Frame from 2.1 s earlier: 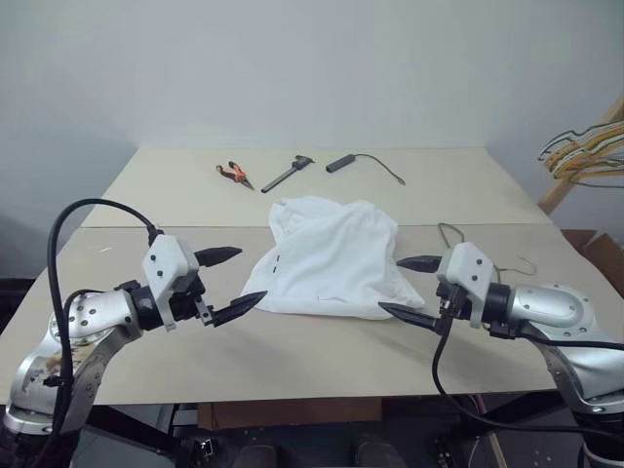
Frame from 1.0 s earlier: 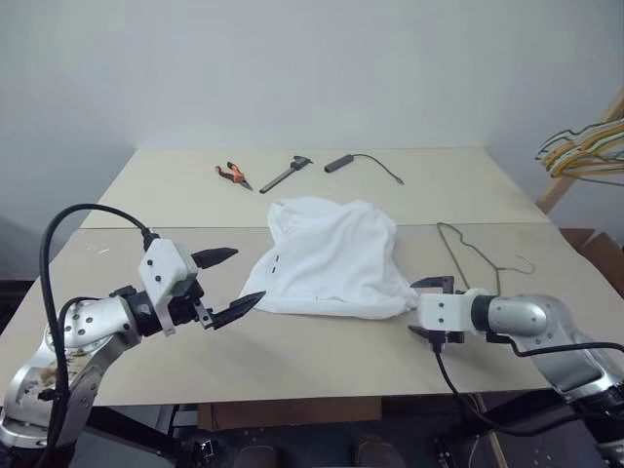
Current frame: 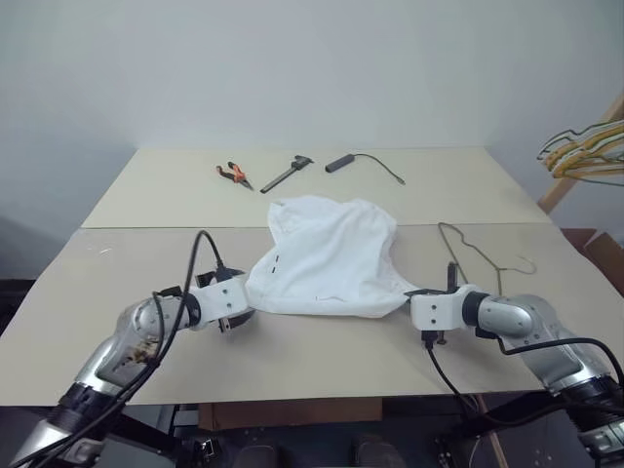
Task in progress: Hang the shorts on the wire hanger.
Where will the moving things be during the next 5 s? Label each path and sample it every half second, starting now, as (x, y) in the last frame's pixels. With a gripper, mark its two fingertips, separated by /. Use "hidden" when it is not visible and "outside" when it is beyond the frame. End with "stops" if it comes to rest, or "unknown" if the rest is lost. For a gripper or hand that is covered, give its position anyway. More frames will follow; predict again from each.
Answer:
white shorts: (330, 261) (330, 260) (328, 260) (328, 277) (317, 265) (360, 192) (351, 190) (350, 201) (347, 206) stops
green wire hanger: (483, 271) (483, 271) (483, 271) (483, 271) (478, 267) (472, 263) (449, 255) (444, 254) stops
left gripper: (248, 274)/(255, 308) (254, 289)/(256, 298) (237, 305)/(237, 308) (222, 348)/(222, 351) (241, 239)/(241, 242) (231, 77)/(234, 81) (327, 153)/(337, 162) (351, 216)/(385, 245) (357, 253)/(388, 275) (372, 269)/(403, 282) (377, 278)/(393, 285)
right gripper: (404, 292)/(407, 298) (404, 292)/(407, 299) (404, 292)/(407, 298) (413, 316)/(417, 323) (398, 238)/(400, 244) (430, 94)/(433, 98) (400, 64)/(403, 68) (387, 64)/(390, 69) (380, 78)/(383, 83) (374, 78)/(377, 83) (370, 76)/(373, 81)

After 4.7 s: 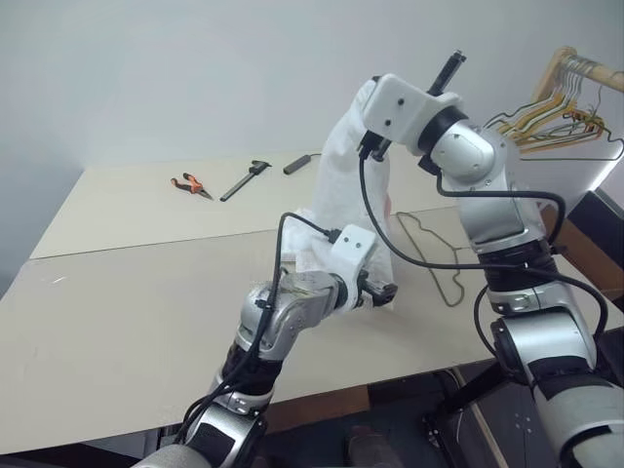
white shorts: (345, 205) (342, 202) (338, 204) (311, 236) (305, 180) (306, 101) (303, 152) (299, 245) (299, 284) (305, 300) (314, 304)
green wire hanger: (444, 254) (444, 254) (444, 254) (451, 258) (458, 259) (464, 259) (445, 251) (439, 252) (444, 255) (452, 258) (465, 263)
left gripper: (369, 276)/(398, 288) (382, 279)/(390, 284) (331, 278)/(334, 281) (233, 247)/(235, 251) outside outside (232, 176)/(234, 181) (234, 269)/(235, 278) (239, 354)/(238, 368) (242, 373)/(237, 398) (226, 300)/(234, 346)
right gripper: (372, 77)/(375, 82) (368, 75)/(371, 80) (368, 85)/(371, 90) (379, 187)/(380, 192) (404, 141)/(406, 145) (432, 53)/(436, 54) (409, 130)/(411, 134) (385, 251)/(388, 257) (389, 305)/(393, 312) (399, 318)/(405, 339) (446, 279)/(430, 309)

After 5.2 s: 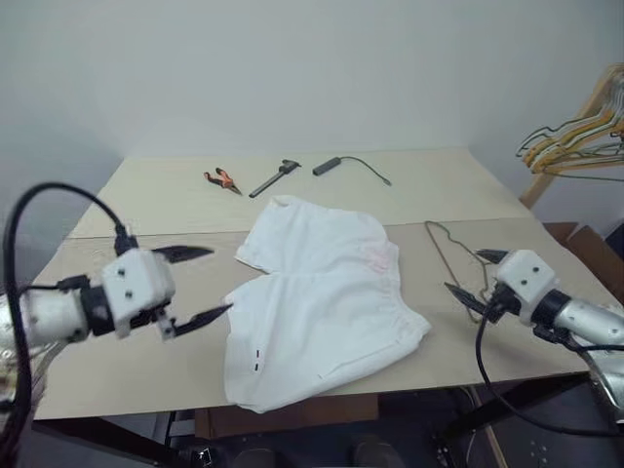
white shorts: (318, 303) (313, 304) stops
green wire hanger: (471, 265) (464, 262) (456, 258) (420, 242) (380, 187) (334, 226) (331, 215) (331, 210) (332, 220) (332, 240) (336, 245)
left gripper: (215, 251)/(234, 304) (238, 240)/(261, 290) (261, 230)/(288, 276) (260, 222)/(288, 265) (255, 198)/(287, 235) (259, 217)/(284, 252) (266, 240)/(285, 276) (273, 257)/(277, 266) (273, 265)/(273, 269) (269, 272)/(269, 276) (270, 274)/(270, 278)
right gripper: (475, 253)/(444, 283) (473, 259)/(456, 289) (472, 265)/(468, 294) (460, 264)/(460, 269) (444, 205)/(446, 210) (404, 212)/(404, 216) (405, 200)/(404, 205) (407, 191)/(406, 196) (405, 202)/(404, 220) (400, 224)/(399, 263) (381, 250)/(380, 265)

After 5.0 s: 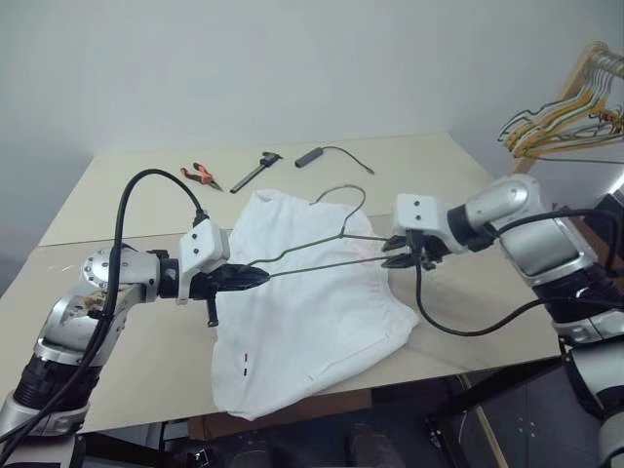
white shorts: (308, 303) (314, 300) (318, 300) (318, 300) (318, 300) (319, 300) (324, 300) (323, 300) (322, 300) (324, 294) (313, 287)
green wire hanger: (336, 245) (343, 247) (452, 265) (474, 279) (454, 282) (438, 274) (430, 270) (419, 266) (409, 263) (408, 241) (381, 207)
left gripper: (270, 274)/(270, 278) (263, 258)/(268, 287) (253, 251)/(271, 296) (278, 250)/(294, 300) (274, 256)/(290, 306) (266, 258)/(281, 309) (261, 254)/(277, 304) (260, 253)/(276, 304) (259, 253)/(275, 304) (258, 251)/(275, 303) (236, 215)/(252, 270)
right gripper: (381, 250)/(380, 265) (395, 275)/(395, 280) (468, 329)/(466, 332) (470, 341)/(469, 345) (459, 349)/(458, 353) (449, 340)/(449, 343) (446, 332)/(445, 336) (436, 324)/(436, 329) (426, 315)/(427, 322) (422, 292)/(423, 300) (402, 263)/(402, 267)

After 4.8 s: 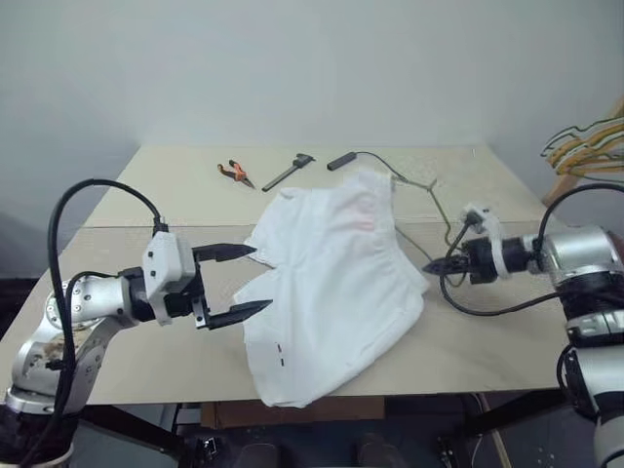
white shorts: (327, 285) (293, 291) (288, 295) (283, 300) (283, 304) (284, 305) (281, 302) (279, 301) (284, 307) (291, 310) (293, 311)
green wire hanger: (416, 210) (328, 203) (318, 216) (308, 229) (306, 231) (307, 226) (302, 210) (297, 204) (288, 228) (285, 246) (286, 253)
left gripper: (257, 249)/(274, 300) (205, 166)/(218, 225) (223, 184)/(228, 240) (242, 203)/(238, 254) (249, 232)/(247, 250) (250, 244)/(249, 247) (244, 240)/(242, 245) (242, 238)/(239, 243) (235, 255)/(232, 259) (233, 268)/(231, 271) (232, 273)/(230, 276)
right gripper: (422, 267)/(422, 271) (371, 256)/(371, 260) (368, 263)/(368, 267) (365, 270)/(365, 274) (365, 264)/(364, 269) (386, 245)/(377, 267) (389, 247)/(371, 275) (356, 265)/(348, 277) (357, 262)/(357, 266) (373, 257)/(374, 261) (378, 258)/(379, 262)

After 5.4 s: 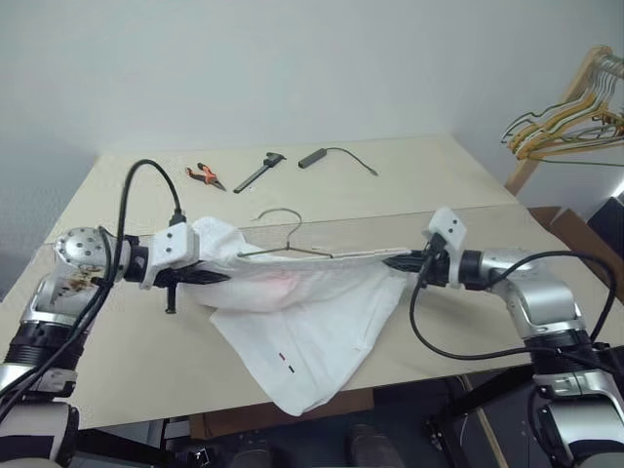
green wire hanger: (287, 258) (289, 264) (291, 261) (293, 259) (297, 263) (294, 268) (293, 270) (297, 271) (301, 273) stops
left gripper: (231, 277)/(229, 280) (232, 277)/(230, 280) (235, 274)/(233, 277) (238, 271)/(236, 274) (244, 275)/(242, 278) (241, 278)/(239, 280) (239, 279)/(237, 282) (242, 279)/(240, 282) stops
right gripper: (382, 259)/(383, 263) (371, 264)/(371, 268) (356, 273)/(356, 277) (342, 282)/(341, 286) (346, 283)/(345, 286) (367, 288)/(366, 292) (374, 283)/(374, 287) (363, 266)/(361, 282) (349, 247)/(344, 277) (329, 236)/(322, 272) (303, 251)/(297, 268)

